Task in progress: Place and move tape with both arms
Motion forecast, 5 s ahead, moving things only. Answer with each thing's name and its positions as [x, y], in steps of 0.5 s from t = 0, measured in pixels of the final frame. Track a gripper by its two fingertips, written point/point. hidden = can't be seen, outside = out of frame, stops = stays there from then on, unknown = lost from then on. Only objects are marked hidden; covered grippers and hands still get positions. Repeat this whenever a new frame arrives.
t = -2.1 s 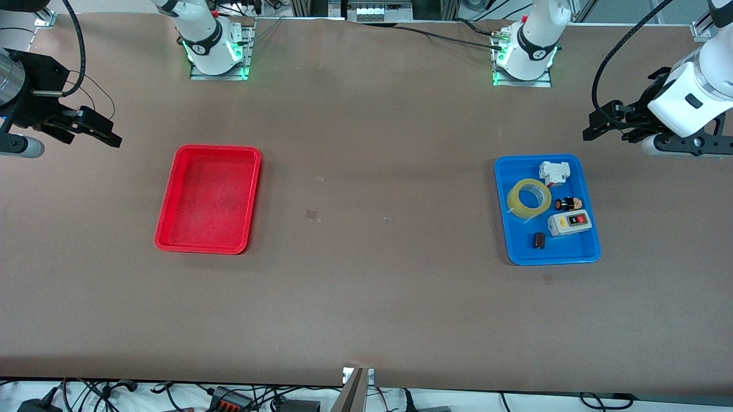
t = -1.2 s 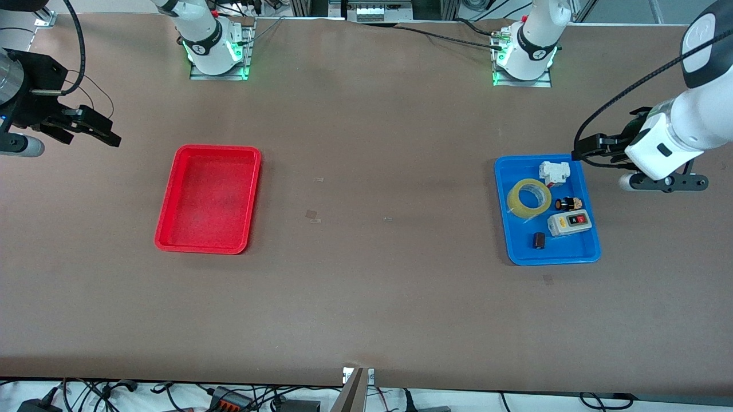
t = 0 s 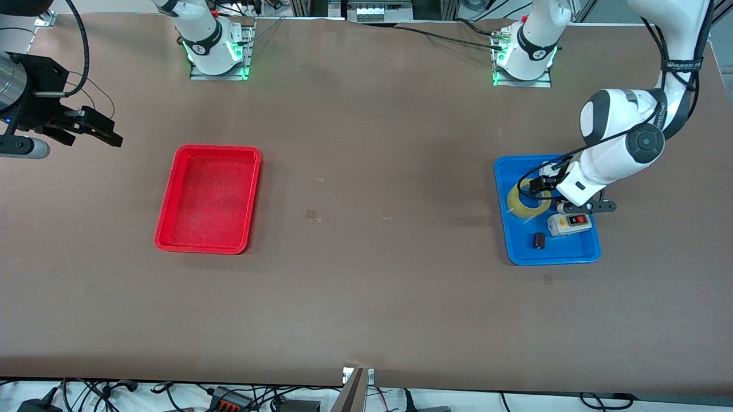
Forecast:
yellow tape roll: [529, 198] [529, 198] [529, 198] [529, 198] [528, 199] [511, 195] [471, 186] [430, 178] [380, 186] [358, 188] [357, 197]
robot's left gripper: [534, 191]/[564, 190] [535, 197]/[564, 195] [530, 197]/[558, 195] [529, 198]/[556, 196] [537, 198]/[545, 198] [544, 199]/[552, 198] [529, 191]/[537, 190] [444, 174]/[452, 172] [391, 184]/[399, 182] [370, 184]/[377, 183] [365, 191]/[378, 187]

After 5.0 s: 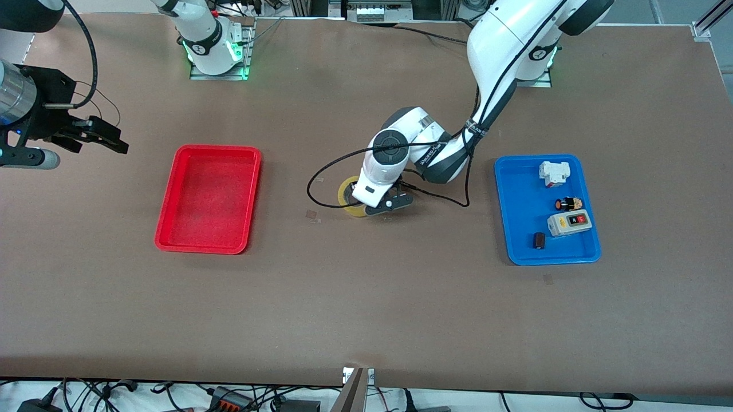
yellow tape roll: [357, 197] [358, 197] [359, 198] [359, 198] [359, 198] [359, 198] [359, 198] [358, 199] [356, 204] [336, 205] [284, 198]
robot's left gripper: [365, 191]/[378, 187] [358, 196]/[382, 189] [383, 209]/[412, 197] [464, 206]/[497, 191] [516, 193]/[552, 177] [587, 185]/[627, 173] [603, 141]/[647, 135] [593, 134]/[636, 131] [595, 135]/[638, 131] [594, 145]/[639, 142] [589, 147]/[635, 146]
robot's right gripper: [74, 145]/[119, 148] [108, 160]/[152, 159] [182, 176]/[222, 176] [251, 181]/[287, 182] [302, 184]/[335, 185] [322, 185]/[352, 186] [325, 193]/[353, 194] [327, 204]/[354, 203] [338, 207]/[345, 206] [317, 207]/[324, 208] [224, 198]/[232, 198]

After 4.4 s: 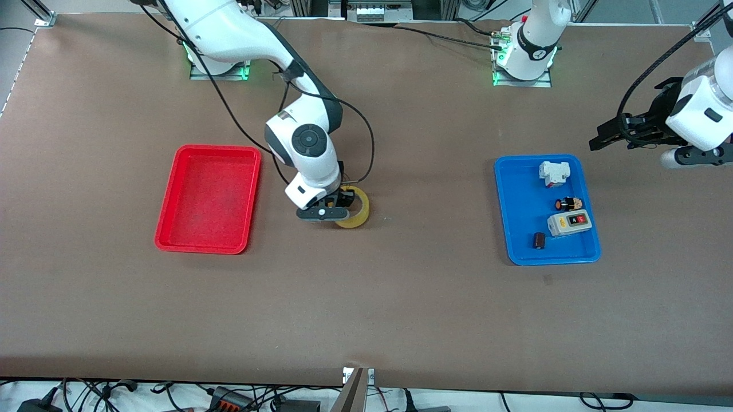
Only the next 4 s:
yellow tape roll: [349, 207] [297, 200] [245, 192] [206, 188] [209, 194] stops
robot's right gripper: [329, 209]/[336, 209] [251, 202]/[258, 203] [183, 187]/[191, 187] [187, 194]/[194, 193] [193, 201]/[201, 200] [160, 208]/[192, 204] [103, 188]/[144, 185] [70, 143]/[116, 141] [51, 131]/[100, 130]

